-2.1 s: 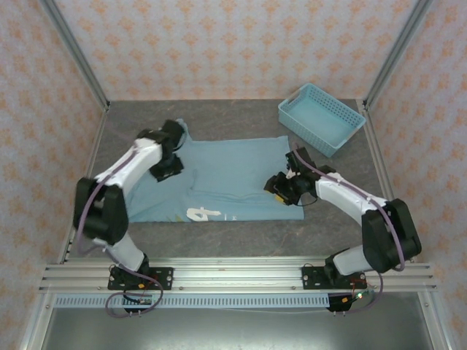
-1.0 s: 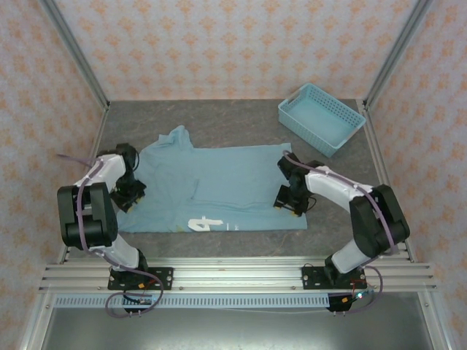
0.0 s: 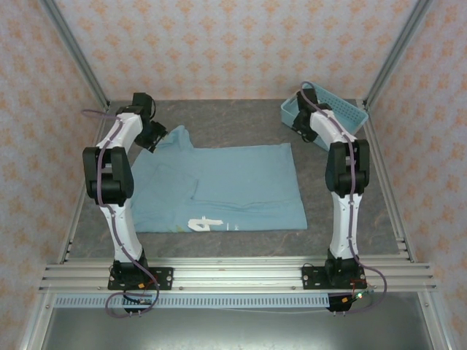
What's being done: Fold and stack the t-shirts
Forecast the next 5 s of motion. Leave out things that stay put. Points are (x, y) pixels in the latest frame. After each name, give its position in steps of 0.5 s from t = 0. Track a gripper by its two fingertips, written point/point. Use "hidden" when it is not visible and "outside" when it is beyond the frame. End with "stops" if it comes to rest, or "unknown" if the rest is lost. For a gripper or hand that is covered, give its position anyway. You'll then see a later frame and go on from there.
light blue t-shirt: (212, 187) (212, 187) (212, 187) (212, 187) (212, 187) (211, 186) (211, 185) (210, 187) (212, 196) (213, 203) (213, 205)
robot's left gripper: (155, 147)/(161, 139) (152, 134)/(158, 126) (156, 138)/(162, 133) (159, 136)/(159, 136) (156, 130)/(156, 130) (158, 115)/(158, 115) (158, 118)/(158, 118) (152, 127)/(152, 127) (139, 175)/(139, 175) (130, 205)/(130, 205) (123, 213)/(123, 213)
robot's right gripper: (300, 129)/(309, 135) (283, 131)/(294, 136) (281, 135)/(292, 141) (281, 139)/(293, 145) (283, 139)/(294, 145) (282, 140)/(292, 145) (289, 145)/(290, 145) (289, 143)/(289, 143) (297, 171)/(297, 171) (301, 187)/(301, 187) (303, 195)/(303, 195)

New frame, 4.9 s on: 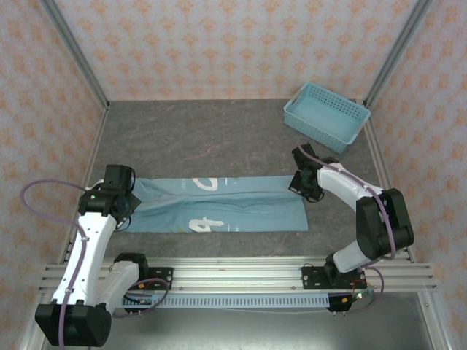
robot's left gripper: (123, 210)/(123, 210) (126, 219)/(126, 219) (132, 224)/(132, 224) (148, 218)/(148, 218) (160, 216)/(160, 216) (160, 213)/(160, 213) (136, 213)/(136, 213) (129, 208)/(129, 208) (131, 203)/(131, 203) (120, 195)/(130, 189) (140, 208)/(144, 204)
robot's right gripper: (302, 192)/(302, 192) (302, 192)/(309, 196) (299, 203)/(300, 203) (299, 202)/(299, 202) (298, 201)/(299, 202) (298, 201)/(299, 202) (298, 201)/(299, 202) (299, 202)/(300, 202) (299, 202)/(300, 202) (296, 189)/(305, 193) (286, 186)/(292, 187)

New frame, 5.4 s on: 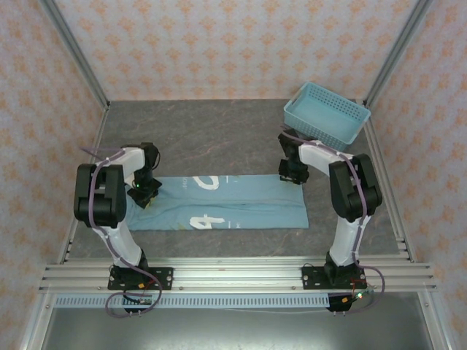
light blue t-shirt: (215, 203) (231, 184) (242, 174) (242, 174) (242, 174) (242, 174) (238, 175) (235, 176) (234, 175) (234, 173) (233, 171)
robot's left gripper: (145, 206)/(148, 203) (182, 138)/(185, 135) (215, 114)/(218, 105) (198, 137)/(207, 128) (223, 236)/(234, 231) (232, 240)/(236, 239) (225, 244)/(225, 244) (221, 245)/(221, 245) (220, 246)/(220, 246) (219, 247)/(219, 247) (218, 225)/(218, 225)
robot's right gripper: (288, 181)/(293, 182) (296, 202)/(300, 205) (269, 213)/(276, 221) (285, 175)/(298, 186) (289, 209)/(303, 216) (288, 211)/(301, 217) (282, 225)/(294, 229) (274, 232)/(286, 235) (271, 234)/(280, 237) (272, 237)/(272, 237) (267, 219)/(267, 219)

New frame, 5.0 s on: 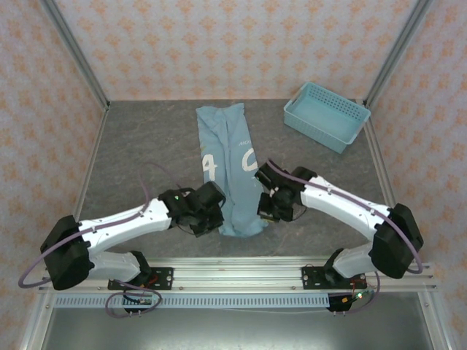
light blue t-shirt: (233, 171) (231, 156) (230, 154) (230, 152) (230, 152) (230, 152) (228, 150) (229, 154) (234, 173) (239, 192) (241, 183)
robot's left gripper: (218, 225)/(218, 225) (212, 186)/(212, 186) (207, 170)/(207, 170) (204, 158)/(214, 151) (198, 190)/(207, 181) (205, 201)/(210, 194) (210, 192)/(210, 192) (208, 181)/(208, 181) (208, 214)/(208, 214) (207, 214)/(207, 214) (215, 173)/(215, 173)
robot's right gripper: (266, 218)/(266, 218) (260, 174)/(260, 174) (255, 158)/(255, 158) (252, 145)/(263, 150) (259, 174)/(274, 181) (255, 186)/(268, 193) (258, 187)/(261, 189) (256, 179)/(256, 179) (262, 215)/(262, 215) (263, 211)/(263, 211) (270, 180)/(270, 180)

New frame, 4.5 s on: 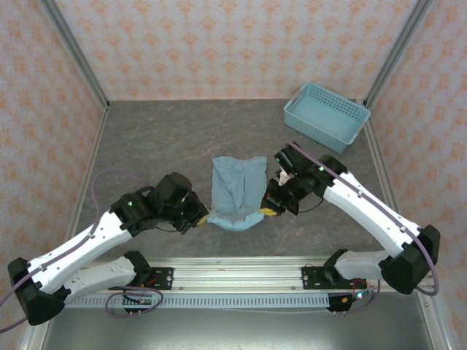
light blue t-shirt: (239, 192) (241, 183) (242, 177) (242, 177) (242, 177) (240, 173) (214, 155) (156, 126) (149, 120) stops
robot's left gripper: (207, 215)/(207, 215) (215, 174)/(215, 174) (214, 152)/(220, 143) (227, 200)/(236, 187) (243, 204)/(247, 191) (243, 204)/(245, 194) (224, 176)/(225, 175) (162, 141)/(162, 140) (151, 137)/(152, 135) (131, 135)/(148, 113) (119, 159)/(145, 144)
robot's right gripper: (263, 211)/(263, 211) (270, 180)/(270, 180) (260, 143)/(269, 155) (271, 154)/(281, 165) (272, 171)/(281, 183) (273, 167)/(282, 180) (278, 168)/(286, 182) (277, 167)/(286, 181) (273, 153)/(281, 167) (289, 121)/(301, 139) (305, 147)/(326, 164)

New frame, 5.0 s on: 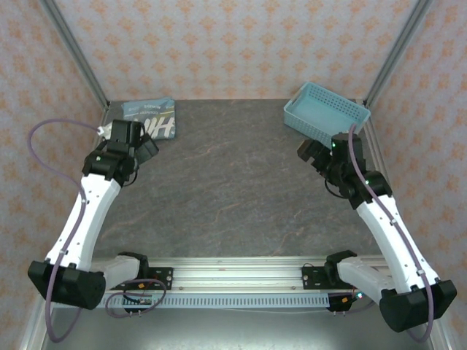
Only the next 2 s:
robot's left gripper: (118, 160)/(145, 144) (121, 189)/(147, 179) (132, 171)/(157, 165) (136, 165)/(161, 161) (138, 164)/(163, 160)
robot's right gripper: (305, 148)/(327, 164) (320, 177)/(345, 186) (324, 162)/(348, 171) (320, 158)/(344, 166) (319, 158)/(343, 165)

